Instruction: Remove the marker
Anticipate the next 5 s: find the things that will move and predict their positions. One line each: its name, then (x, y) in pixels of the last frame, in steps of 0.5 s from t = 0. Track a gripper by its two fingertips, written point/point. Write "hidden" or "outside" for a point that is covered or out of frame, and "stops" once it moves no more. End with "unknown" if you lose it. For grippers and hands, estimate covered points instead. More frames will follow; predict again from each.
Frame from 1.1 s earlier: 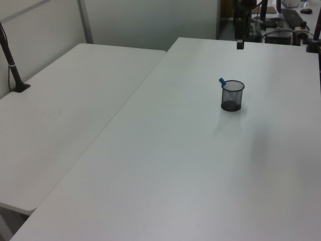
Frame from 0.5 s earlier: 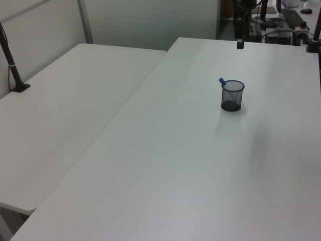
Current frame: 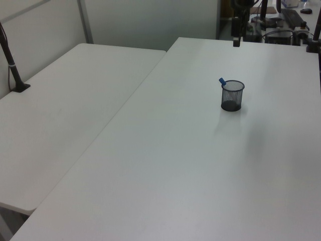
white marker with blue cap: (229, 92) (229, 92) (229, 92) (229, 92) (229, 92) (229, 90) (230, 80) (231, 76) (233, 97) (232, 120) (229, 123)
gripper: (243, 37)/(237, 47) (231, 47)/(224, 58) (225, 62)/(219, 71) (226, 74)/(223, 81) (223, 81)/(220, 86) (221, 81)/(220, 83) (220, 63)/(219, 65) (222, 56)/(221, 58) (222, 83)/(221, 86) (220, 111)/(219, 115) (215, 96)/(210, 110)

